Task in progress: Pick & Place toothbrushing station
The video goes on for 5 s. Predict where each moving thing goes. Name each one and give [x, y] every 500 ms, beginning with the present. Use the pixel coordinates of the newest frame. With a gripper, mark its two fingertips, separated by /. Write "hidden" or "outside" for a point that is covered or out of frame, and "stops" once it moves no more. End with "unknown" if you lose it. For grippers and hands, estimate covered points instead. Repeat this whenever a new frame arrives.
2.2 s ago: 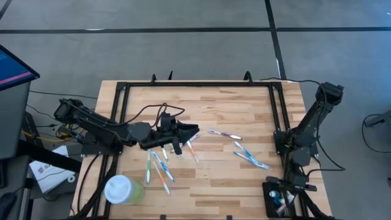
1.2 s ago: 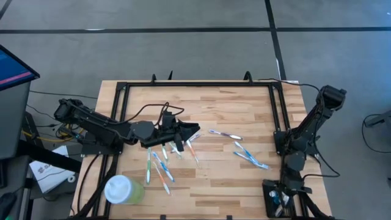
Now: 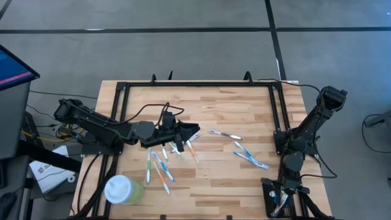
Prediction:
robot's left gripper: [199, 125]/[200, 127] [199, 125]/[200, 128] [199, 125]/[200, 127] [199, 124]/[200, 127] [199, 124]/[200, 127] [199, 123]/[200, 126] [198, 122]/[200, 124] [195, 116]/[195, 119] [197, 116]/[198, 119] [197, 112]/[198, 116] [197, 118]/[198, 121]
robot's right gripper: [282, 208]/[278, 207] [282, 208]/[279, 207] [281, 205]/[278, 204] [281, 201]/[278, 200] [280, 198]/[277, 197] [273, 188]/[270, 187] [256, 157]/[254, 155] [243, 144]/[242, 143] [233, 135]/[234, 135] [226, 121]/[227, 121] [222, 134]/[223, 133]

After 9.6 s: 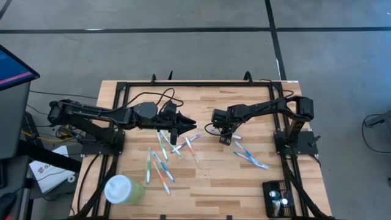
purple and white toothbrush: [227, 134] [227, 134] [223, 122] [218, 109] [210, 109] [203, 105] [200, 99] [200, 96] [199, 93] stops
robot's left gripper: [196, 123]/[197, 126] [196, 123]/[197, 126] [196, 123]/[197, 126] [196, 127]/[196, 130] [196, 123]/[197, 127] [196, 123]/[197, 127] [197, 112]/[198, 118] [200, 106]/[200, 113] [203, 103]/[203, 110] [204, 103]/[204, 107] [204, 105]/[204, 105]
robot's right gripper: [224, 136]/[225, 133] [227, 136]/[227, 135] [219, 125]/[219, 124] [218, 108]/[218, 108] [209, 110]/[209, 110] [201, 106]/[201, 106] [198, 102]/[198, 101] [198, 96]/[198, 95] [198, 94]/[198, 94] stops

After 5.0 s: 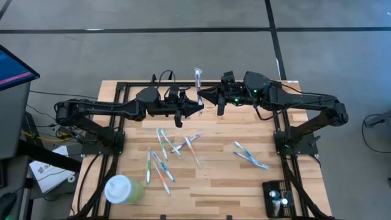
purple and white toothbrush: [199, 91] [200, 92] [200, 98] [200, 100] [201, 103] [202, 104] [202, 106] [207, 110] [238, 128] [293, 160] [303, 171]
robot's left gripper: [204, 105]/[204, 105] [204, 106]/[204, 107] [204, 114]/[204, 114] [204, 116]/[204, 116] [205, 119]/[204, 119] [205, 119]/[204, 119] [204, 121]/[204, 123] [199, 115]/[196, 124] [195, 113]/[193, 120] [200, 119]/[199, 124] [199, 118]/[197, 123]
robot's right gripper: [198, 93]/[198, 92] [198, 95]/[198, 93] [198, 93]/[198, 88] [198, 95]/[198, 91] [199, 93]/[198, 91] [199, 95]/[198, 93] [198, 98]/[198, 97] [199, 98]/[199, 98] [235, 123]/[235, 123] [292, 162]/[292, 162] [316, 167]/[315, 167]

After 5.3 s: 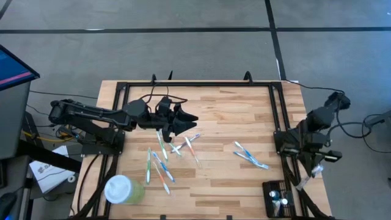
purple and white toothbrush: [309, 177] [309, 192] [306, 205] [302, 210] [297, 209] [293, 209] [291, 211] [289, 212] [287, 213] [286, 212] [285, 211]
robot's left gripper: [199, 118]/[197, 123] [199, 122]/[196, 127] [198, 127]/[196, 132] [198, 128]/[195, 134] stops
robot's right gripper: [312, 179]/[312, 179] [312, 195]/[312, 195] [309, 210]/[309, 210] [308, 214]/[307, 214] [301, 215]/[301, 215] [299, 213]/[298, 213] [296, 216]/[295, 216] [294, 218]/[293, 218] [295, 218]/[292, 219] outside [297, 219]/outside

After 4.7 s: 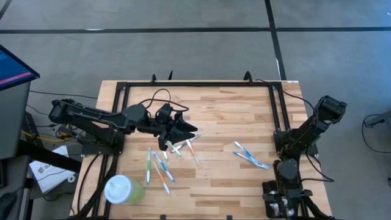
robot's left gripper: [198, 130]/[195, 136] [198, 130]/[195, 136] [198, 130]/[195, 136] [198, 130]/[195, 136] [197, 126]/[195, 132] [196, 125]/[193, 129] [199, 116]/[197, 120] stops
robot's right gripper: [296, 219]/outside outside [296, 218]/[284, 218] [298, 208]/[285, 208] [273, 177]/[260, 172] [251, 143]/[240, 140] [220, 128]/[218, 127] [234, 138]/[237, 136] [242, 140]/[247, 137] [243, 141]/[249, 137] [242, 147]/[247, 142]

